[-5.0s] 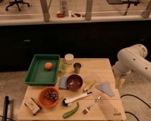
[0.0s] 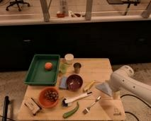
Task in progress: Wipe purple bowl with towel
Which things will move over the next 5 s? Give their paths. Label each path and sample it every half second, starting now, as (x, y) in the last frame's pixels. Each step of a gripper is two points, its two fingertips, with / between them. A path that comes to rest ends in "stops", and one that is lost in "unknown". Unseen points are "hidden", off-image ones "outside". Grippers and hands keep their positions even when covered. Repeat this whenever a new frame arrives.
robot's right gripper: (114, 98)/(106, 83) (114, 98)/(106, 83) (114, 98)/(105, 83) (114, 98)/(105, 84) (114, 98)/(105, 83) (114, 97)/(105, 83) (114, 98)/(106, 83) (114, 98)/(106, 84) (114, 98)/(106, 84) (111, 96)/(105, 86) (109, 91)/(108, 90)

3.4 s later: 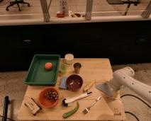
gray-blue towel: (105, 89) (105, 89) (105, 89) (105, 89) (102, 88) (99, 87) (96, 86) (93, 85) (90, 83) (87, 82) (84, 81)
robot's right gripper: (114, 98)/(106, 83) (114, 98)/(106, 84) (112, 97)/(105, 86) (109, 92)/(107, 89) (109, 91)/(108, 90) (109, 91)/(108, 90) (109, 88)/(108, 87) (108, 87)/(108, 86) (105, 85)/(105, 84) (101, 82)/(101, 82) (96, 79)/(96, 78)

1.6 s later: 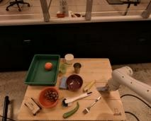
gray-blue towel: (105, 89) (102, 88) (99, 87) (96, 86) (93, 84) (90, 83) (87, 82) (84, 81) (81, 80) (78, 78) (75, 77)
robot's right gripper: (109, 91)/(108, 90) (109, 91)/(108, 90) (109, 90)/(108, 90) (109, 88)/(108, 87) (107, 86)/(107, 85) (104, 85)/(104, 84) (100, 82)/(100, 81) (95, 79)/(95, 78) (90, 76)/(90, 76) (85, 76)/(84, 75) (80, 77)/(79, 76)

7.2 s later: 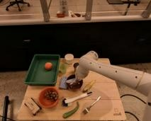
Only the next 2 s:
gray-blue towel: (73, 81) (73, 81) (73, 81) (71, 84) (69, 87)
robot's right gripper: (77, 80)/(77, 79) (77, 80)/(77, 79) (77, 79)/(77, 79) (75, 78)/(75, 77) (71, 81)/(71, 80)

